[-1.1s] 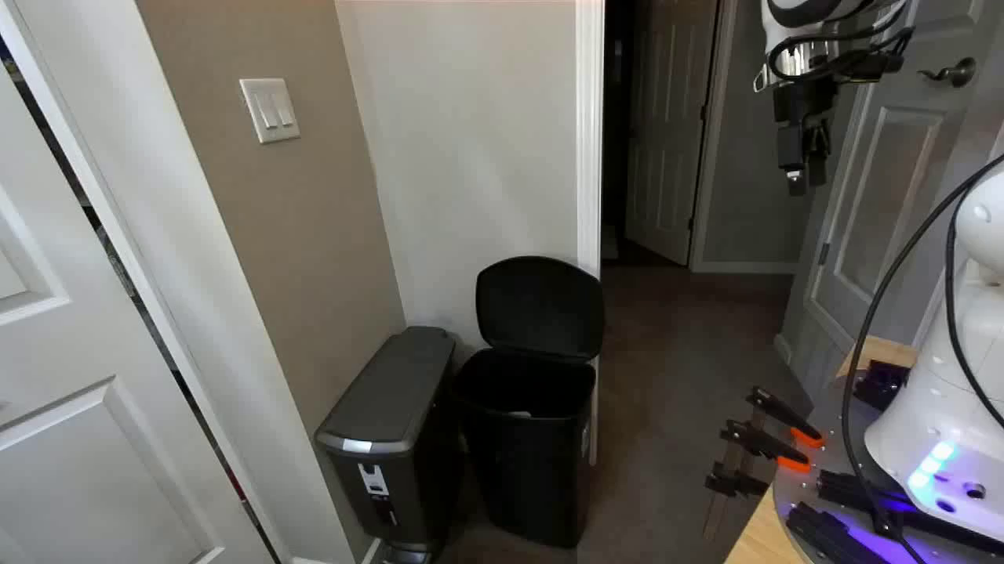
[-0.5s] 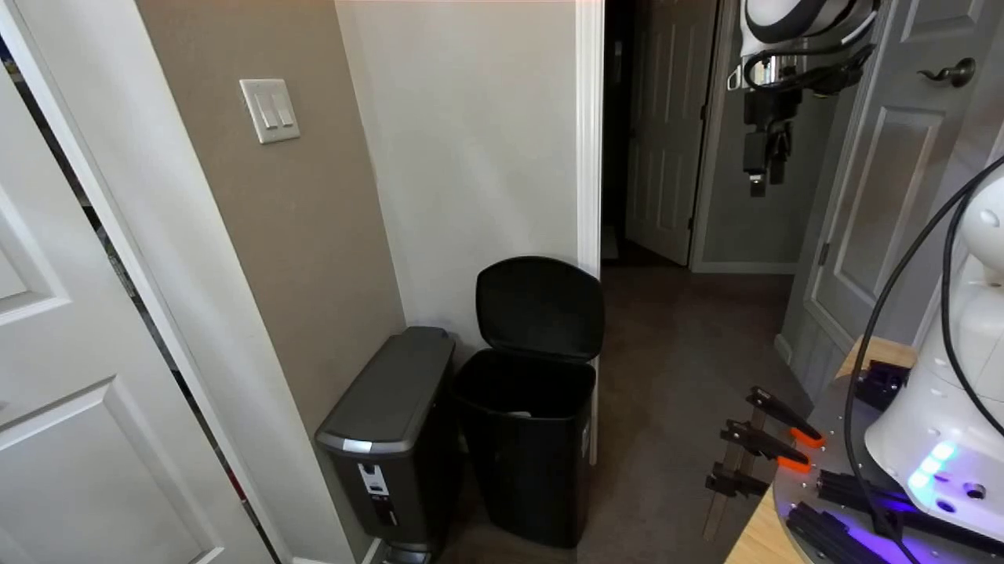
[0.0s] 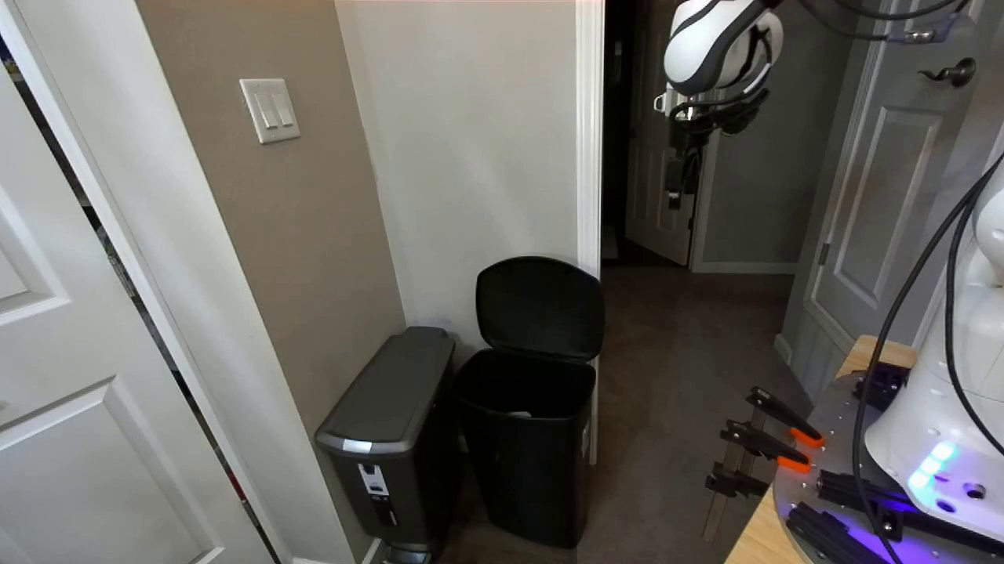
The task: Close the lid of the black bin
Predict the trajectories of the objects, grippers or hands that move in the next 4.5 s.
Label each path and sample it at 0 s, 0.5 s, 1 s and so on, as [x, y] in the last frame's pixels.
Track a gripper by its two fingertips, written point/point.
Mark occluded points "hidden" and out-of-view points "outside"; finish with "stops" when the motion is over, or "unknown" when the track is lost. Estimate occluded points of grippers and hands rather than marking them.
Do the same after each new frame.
black bin lid: [540, 307] [540, 307] [540, 307] [540, 307] [540, 307] [540, 307] [540, 307] [540, 307] [533, 341] [525, 383]
black robot gripper: [673, 208]/[690, 194] [620, 217]/[637, 206] [599, 229]/[616, 221] [589, 241]/[606, 234] [580, 254]/[597, 247] [572, 267]/[589, 261] [561, 272]/[578, 270] [550, 276]/[567, 279] [527, 293]/[545, 296] [501, 312]/[521, 315]

